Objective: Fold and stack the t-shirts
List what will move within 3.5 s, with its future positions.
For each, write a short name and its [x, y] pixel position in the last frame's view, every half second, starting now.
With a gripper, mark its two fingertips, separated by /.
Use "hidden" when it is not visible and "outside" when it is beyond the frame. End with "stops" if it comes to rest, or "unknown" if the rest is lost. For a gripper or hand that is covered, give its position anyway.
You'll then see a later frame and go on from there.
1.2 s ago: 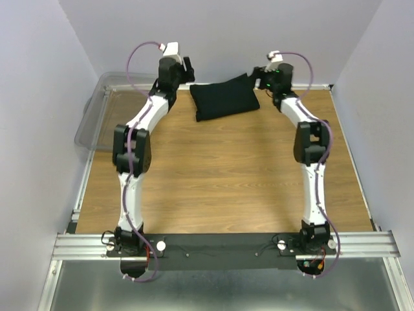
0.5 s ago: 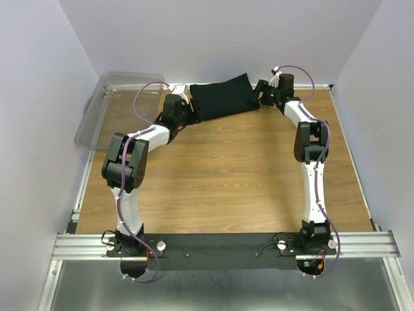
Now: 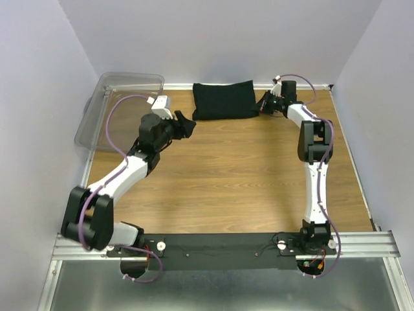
black folded t-shirt: [224, 101] [296, 128] [307, 131] stops
robot's left gripper: [183, 122]/[196, 121] [191, 149]/[202, 151] [192, 148]/[203, 151] [168, 136]/[188, 140] [152, 139]/[174, 143] [153, 140]/[176, 144] [149, 140]/[172, 143] [136, 136]/[159, 136]
robot's right gripper: [252, 109]/[252, 109] [325, 134]/[325, 134] [334, 138]/[352, 138] [300, 137]/[316, 128] [287, 139]/[288, 139] [283, 143]/[284, 143] [296, 121]/[316, 116] [323, 129]/[348, 137]

